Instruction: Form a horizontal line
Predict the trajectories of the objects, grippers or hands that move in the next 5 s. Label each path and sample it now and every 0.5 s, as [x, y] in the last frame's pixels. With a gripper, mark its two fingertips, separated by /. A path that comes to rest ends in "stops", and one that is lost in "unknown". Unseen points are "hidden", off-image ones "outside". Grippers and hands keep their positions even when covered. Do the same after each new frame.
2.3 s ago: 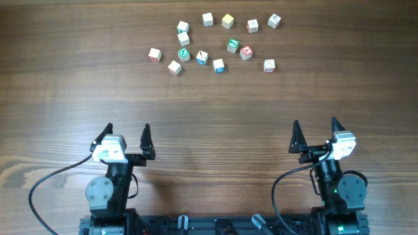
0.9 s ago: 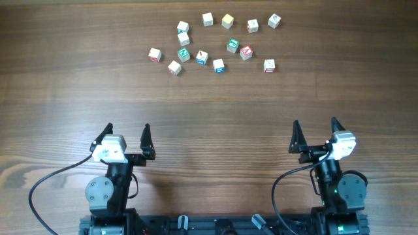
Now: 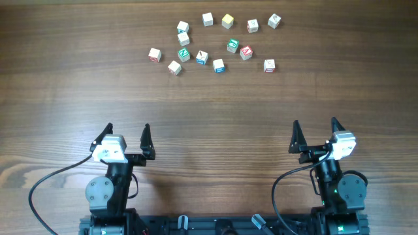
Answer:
robot's left gripper: [111, 124]/[146, 124] [111, 124]/[146, 124] [111, 123]/[146, 124] [110, 122]/[145, 123] [111, 123]/[146, 124] [119, 124]/[152, 127] [113, 112]/[149, 117] [123, 77]/[156, 81] [130, 25]/[163, 30] [134, 10]/[170, 14] [134, 15]/[169, 17]

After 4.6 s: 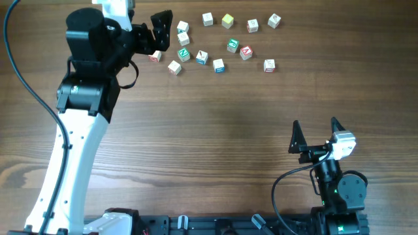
green letter block: [184, 55] [184, 55] [184, 55] hidden hidden hidden hidden hidden hidden [135, 54] hidden
robot's left gripper: [133, 11]/[169, 14] [136, 16]/[171, 17] [156, 42]/[186, 44] [163, 46]/[189, 51] [167, 44]/[189, 49] [180, 48]/[197, 53] [183, 49]/[190, 51] [180, 37]/[187, 39] [149, 19]/[161, 21] [123, 73]/[134, 75] [129, 94]/[139, 93]

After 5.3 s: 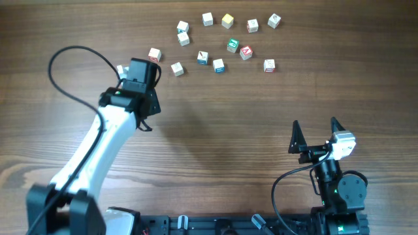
robot's left gripper: [135, 106]/[143, 103] [131, 112]/[139, 110] [118, 117]/[127, 114] [120, 114]/[132, 111] [97, 118]/[111, 114] [84, 124]/[106, 115] [97, 75]/[123, 67] [138, 16]/[166, 14] outside [176, 24]/[197, 17] [180, 39]/[196, 33]

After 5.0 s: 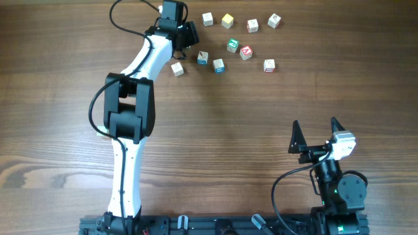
white block with green markings: hidden hidden hidden [135, 81] [138, 105] hidden hidden hidden hidden hidden hidden
robot's left gripper: [180, 39]/[196, 33] [183, 40]/[188, 38] [176, 34]/[182, 33] [133, 59]/[141, 58] [133, 100]/[141, 98] [128, 131]/[134, 128] [119, 131]/[126, 128] [118, 128]/[124, 125] stops

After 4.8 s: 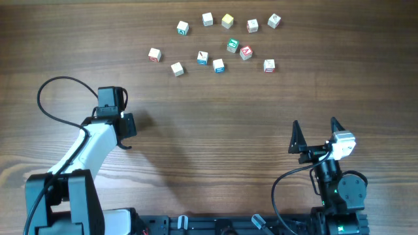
robot's left gripper: [115, 129]/[121, 127] [113, 128]/[123, 126] [113, 127]/[123, 125] [112, 127]/[123, 125] [110, 113]/[122, 110] [147, 101]/[157, 100] [144, 92]/[161, 97] [132, 104]/[163, 113] [135, 113]/[165, 120] stops
robot's right gripper: [296, 121]/[330, 117] [296, 121]/[330, 117] [296, 121]/[330, 117] [296, 121]/[330, 117] [296, 121]/[330, 117] [296, 121]/[330, 117] [296, 121]/[330, 117] [294, 120]/[303, 125] [270, 135]/[281, 134] [273, 117]/[296, 121] [271, 78]/[297, 86]

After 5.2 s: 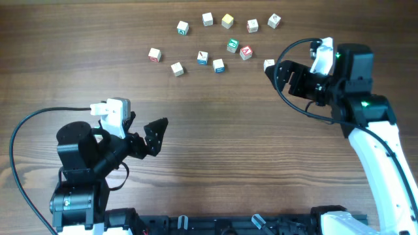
red letter block: [246, 53] [246, 53] hidden hidden hidden hidden hidden [147, 119] [146, 119] [142, 117] hidden
robot's left gripper: [135, 113]/[165, 119] [135, 113]/[165, 119] [135, 113]/[165, 119] [135, 113]/[165, 119] [135, 113]/[165, 119] [135, 113]/[165, 119] [107, 114]/[139, 107] [67, 136]/[86, 110] [78, 139]/[93, 113] [76, 131]/[90, 106] [77, 131]/[91, 106]
robot's right gripper: [267, 70]/[291, 77] [258, 40]/[285, 44] [231, 52]/[256, 43] [245, 54]/[253, 51] [239, 28]/[247, 26] [212, 74]/[219, 75] [168, 107]/[174, 107] [145, 122]/[151, 123] [144, 122]/[151, 124] [140, 118]/[147, 119] [128, 109]/[138, 110]

